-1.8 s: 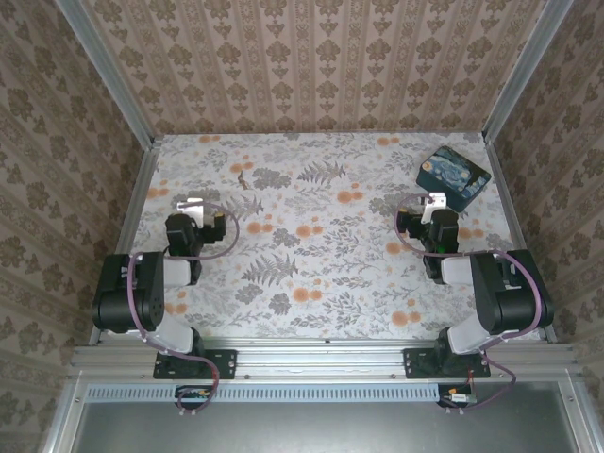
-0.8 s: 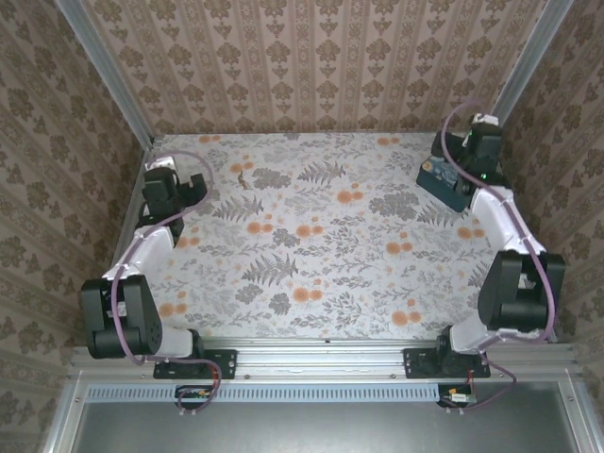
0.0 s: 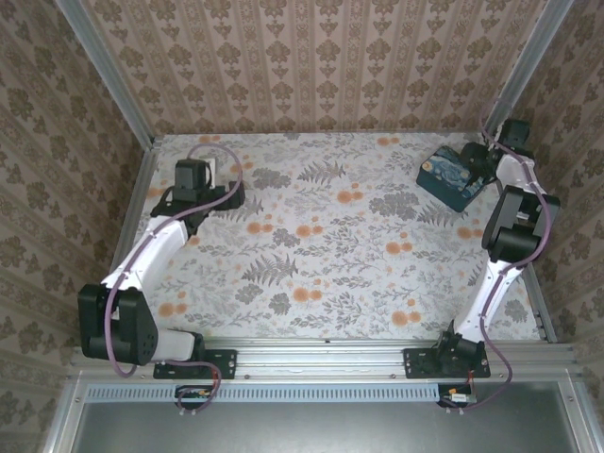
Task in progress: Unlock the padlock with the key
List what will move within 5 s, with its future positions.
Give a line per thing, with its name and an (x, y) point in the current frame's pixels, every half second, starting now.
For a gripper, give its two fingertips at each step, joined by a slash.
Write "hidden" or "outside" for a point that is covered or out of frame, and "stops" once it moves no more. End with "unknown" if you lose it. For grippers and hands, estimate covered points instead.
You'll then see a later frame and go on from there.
blue Starry Night tin box: (453, 178) (433, 187) (413, 199) (393, 212) (374, 226) (351, 219) (340, 215) (337, 212) (335, 209) stops
robot's left gripper: (204, 192)/(237, 190) (210, 173)/(245, 172) (239, 182)/(272, 184) (329, 232)/(353, 232) (341, 229)/(362, 223) (344, 194)/(362, 185) (296, 180)/(315, 170) (304, 226)/(326, 220) (302, 204)/(323, 196) (229, 183)/(246, 177) (229, 180)/(245, 174)
robot's right gripper: (466, 157)/(495, 168) (445, 165)/(470, 171) (373, 199)/(398, 195) (371, 198)/(396, 195) (373, 209)/(397, 211) (345, 231)/(366, 244) (336, 192)/(359, 201) (351, 196)/(376, 203) (343, 207)/(367, 214) (346, 184)/(371, 187) (329, 192)/(355, 192)

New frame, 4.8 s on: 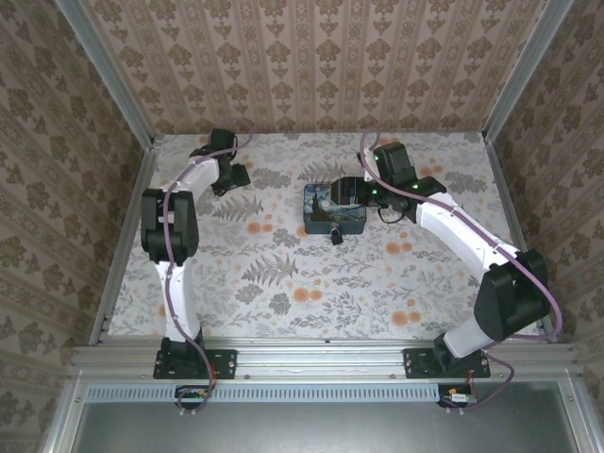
robot's left gripper: (225, 187)/(242, 182) (232, 177)/(243, 173) (244, 174)/(253, 171) (240, 186)/(248, 182) (242, 181)/(244, 180) (250, 194)/(250, 194) (274, 235)/(275, 235) (256, 178)/(266, 169) (244, 192)/(251, 184) (245, 189)/(245, 189) (250, 205)/(250, 205)
robot's right gripper: (334, 192)/(360, 192) (325, 190)/(349, 190) (324, 193)/(349, 192) (325, 196)/(350, 194) (326, 199)/(350, 197) (328, 204)/(351, 202) (333, 214)/(357, 214) (332, 216)/(355, 215) stops

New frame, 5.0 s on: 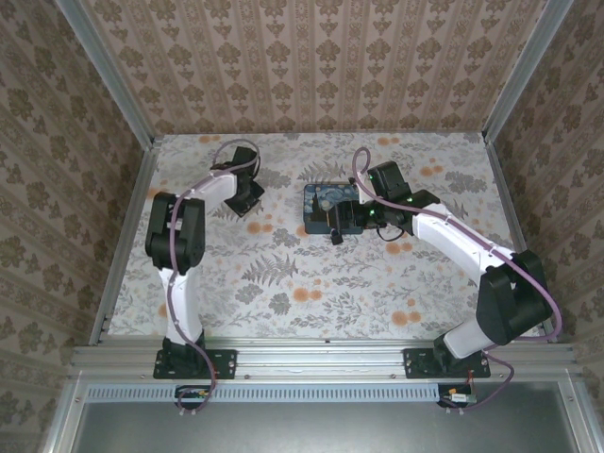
small keys on a ring: hidden (244, 182) hidden hidden hidden hidden (264, 200) (296, 219) (309, 219) stops
robot's left gripper: (250, 205)/(250, 204) (242, 177)/(253, 166) (243, 186)/(252, 176) (239, 183)/(246, 174) (243, 184)/(248, 178) (246, 182)/(247, 180) (254, 192)/(254, 192) (299, 215)/(299, 215) (308, 211)/(308, 211) stops
robot's right gripper: (330, 220)/(353, 219) (328, 217)/(350, 216) (328, 217)/(350, 216) (328, 218)/(350, 217) (328, 218)/(350, 217) (329, 218)/(350, 217) (330, 220)/(351, 219) (323, 208)/(337, 212) (313, 213)/(320, 217) (312, 219)/(317, 222) (310, 223)/(314, 224)

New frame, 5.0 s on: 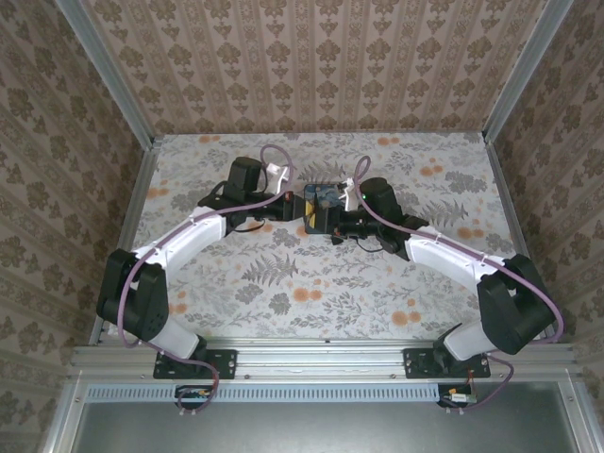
small keys on a ring: (311, 216) (314, 216) (315, 217) (317, 218) (318, 219) (320, 217) (320, 216) (319, 217) (319, 217) (328, 218) (336, 219)
robot's left gripper: (311, 209)/(311, 209) (314, 213)/(315, 213) (316, 214)/(316, 214) (314, 216)/(319, 216) (303, 214)/(312, 213) (310, 220)/(316, 218) (312, 218)/(317, 216) (314, 217)/(316, 216) (315, 221)/(315, 221) (328, 235)/(328, 235) (311, 241)/(311, 241)
robot's right gripper: (310, 223)/(314, 224) (311, 223)/(315, 225) (312, 224)/(316, 225) (315, 226)/(316, 226) (323, 220)/(324, 221) (322, 212)/(323, 213) (321, 212)/(322, 213) (320, 211)/(321, 212) (321, 213)/(323, 216) (339, 206)/(346, 213) (337, 215)/(344, 224)

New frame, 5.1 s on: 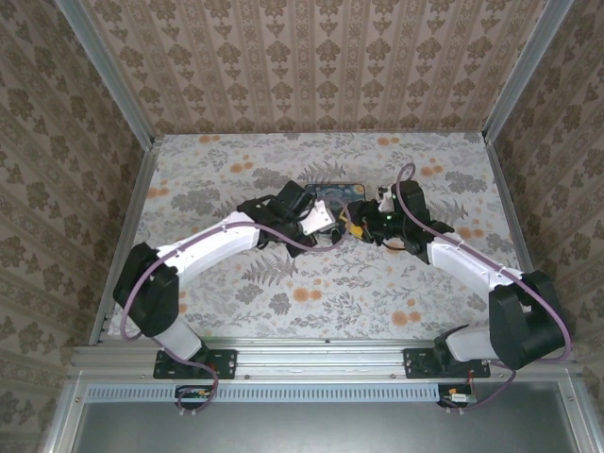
small keys on a ring: (338, 219) (327, 217) (322, 220) (321, 218) (322, 220) (323, 212) (320, 210) (318, 222) (316, 242) (313, 262) (317, 251)
robot's left gripper: (309, 239)/(309, 240) (308, 228)/(308, 229) (312, 225)/(312, 225) (311, 226)/(311, 226) (300, 224)/(309, 237) (305, 215)/(310, 211) (313, 214)/(316, 209) (315, 211)/(316, 210) (326, 234)/(326, 234) (308, 262)/(308, 263) (312, 248)/(313, 248)
robot's right gripper: (341, 215)/(347, 224) (329, 214)/(335, 226) (317, 218)/(320, 226) (318, 220)/(318, 221) (327, 218)/(327, 218) (328, 211)/(329, 211) (323, 207)/(323, 208) (322, 206)/(322, 207) (346, 210)/(352, 222) (341, 226)/(349, 234) (326, 236)/(332, 240)

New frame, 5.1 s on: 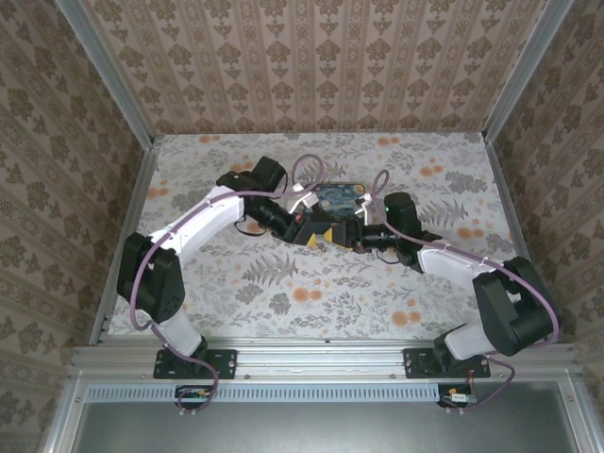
small keys on a ring: (318, 247) (322, 240) (321, 238) (321, 237) (322, 235) (322, 233) (320, 232) (318, 234) (319, 237) stops
robot's left gripper: (314, 244)/(314, 244) (318, 239)/(318, 240) (318, 235)/(318, 235) (317, 236)/(317, 236) (315, 230)/(315, 230) (315, 228)/(315, 228) (315, 228)/(315, 228) (315, 227)/(315, 227) (315, 226)/(315, 226) (310, 224)/(311, 224) (309, 221)/(311, 221)
robot's right gripper: (325, 236)/(331, 240) (323, 240)/(326, 238) (322, 241)/(323, 240) (322, 240)/(323, 239) (325, 244)/(329, 241) (328, 231)/(333, 228) (321, 231)/(323, 230) (319, 233)/(320, 232) stops

